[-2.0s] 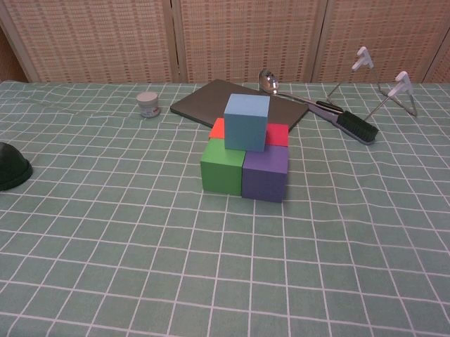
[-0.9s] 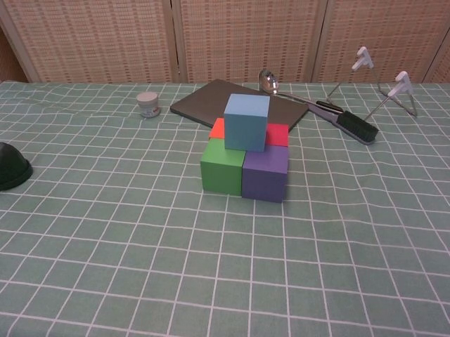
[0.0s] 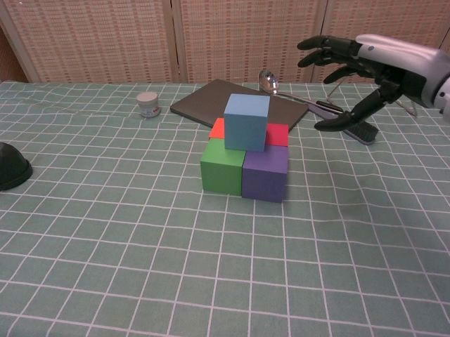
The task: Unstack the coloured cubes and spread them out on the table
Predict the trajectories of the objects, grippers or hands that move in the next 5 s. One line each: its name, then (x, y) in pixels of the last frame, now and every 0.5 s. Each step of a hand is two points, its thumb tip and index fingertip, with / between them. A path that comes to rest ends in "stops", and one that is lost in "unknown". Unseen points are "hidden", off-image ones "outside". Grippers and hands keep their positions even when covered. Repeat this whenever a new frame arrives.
light blue cube: (247, 122) (247, 122) (247, 122) (249, 124) (295, 107) (395, 158) (412, 181) (412, 183) (408, 183) stops
right robot hand: (316, 126)/(298, 46) (267, 136)/(250, 65) (247, 139)/(233, 73) (241, 139)/(233, 96) (287, 124)/(274, 80) (392, 178)/(370, 131) (410, 202)/(380, 133) (411, 168)/(379, 117) (391, 113)/(370, 100) (356, 133)/(348, 134) (314, 158)/(308, 157)

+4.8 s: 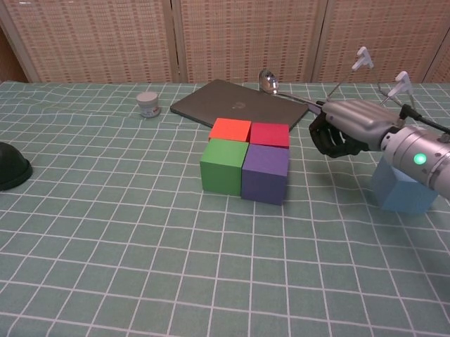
purple cube: (265, 175) (250, 176) (241, 187) (246, 190) (252, 189) (252, 189) (252, 189) (252, 189) (255, 192) (278, 180) (337, 212)
green cube: (224, 166) (210, 168) (207, 171) (205, 173) (205, 173) (205, 173) (205, 173) (205, 173) (207, 171) (204, 166) (205, 166)
red cube: (269, 147) (259, 149) (258, 149) (258, 149) (259, 149) (259, 149) stops
right robot hand: (329, 152)/(323, 152) (292, 166)/(285, 165) (283, 174)/(271, 178) (296, 158)/(269, 163) (294, 165)/(260, 135) (277, 196)/(241, 131) (268, 212)/(230, 143) (264, 217)/(229, 153) (262, 214)/(232, 155) (286, 201)/(260, 147) (354, 235)/(309, 183)

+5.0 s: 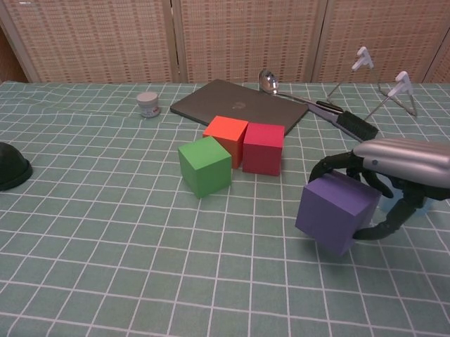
purple cube: (337, 212) (330, 230) (326, 237) stops
green cube: (205, 166) (205, 166) (205, 166) (205, 166) (205, 166) (204, 167) (199, 163) (185, 175) (163, 190) (156, 200) (160, 206)
right robot hand: (354, 235)/(309, 183) (364, 241)/(303, 172) (319, 201)/(265, 119) (249, 184)/(203, 112) (214, 188)/(176, 133) (200, 184)/(175, 141) (191, 179)/(172, 142) (177, 193)/(155, 152) (176, 186)/(147, 130) (195, 160)/(172, 100) (209, 146)/(197, 98)

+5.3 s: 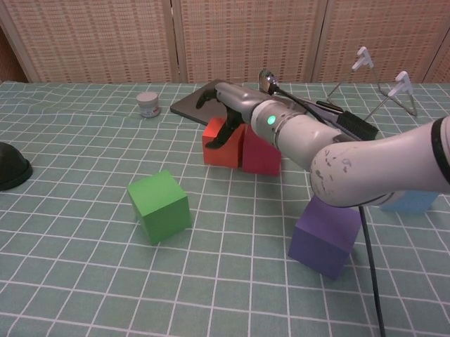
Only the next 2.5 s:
orange cube: (224, 142) (218, 144) (207, 152) (199, 162) stops
right robot hand: (206, 145)/(198, 107) (200, 147)/(197, 122) (190, 154)/(186, 131) (181, 159)/(163, 114) (254, 159)/(228, 88) (449, 183)/(442, 126)

